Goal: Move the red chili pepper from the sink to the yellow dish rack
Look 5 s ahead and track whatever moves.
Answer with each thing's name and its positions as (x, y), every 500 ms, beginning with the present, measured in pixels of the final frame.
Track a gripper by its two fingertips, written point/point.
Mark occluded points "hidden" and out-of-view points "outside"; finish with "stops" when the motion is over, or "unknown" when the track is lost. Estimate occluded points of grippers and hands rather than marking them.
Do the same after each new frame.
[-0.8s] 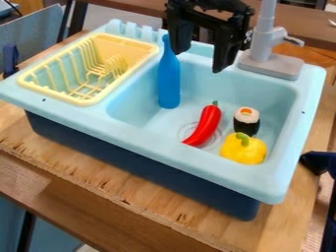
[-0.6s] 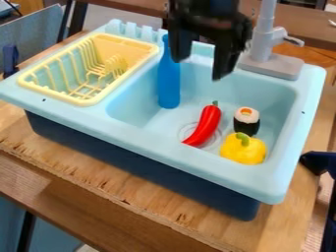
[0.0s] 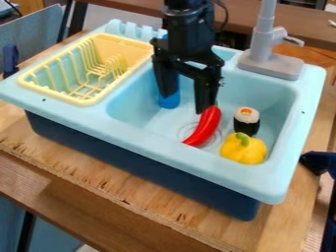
red chili pepper: (206, 126) (206, 126) (205, 126) (193, 124) (158, 93) (119, 55) (80, 17) (64, 13) (70, 41) (84, 68) (96, 76)
black robot gripper: (167, 96)/(201, 112) (172, 115)/(204, 128) (180, 130)/(212, 144) (178, 138)/(198, 146) (146, 105)/(163, 112) (109, 64)/(127, 70) (72, 23)/(91, 29) (52, 20)/(71, 26) (56, 52)/(72, 57) (75, 84)/(89, 83) (89, 96)/(103, 90)

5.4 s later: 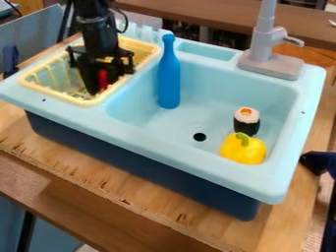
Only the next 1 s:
red chili pepper: (102, 74) (97, 81) (96, 82)
black robot gripper: (94, 94)/(111, 84) (95, 63)/(129, 68) (100, 39)/(136, 49)

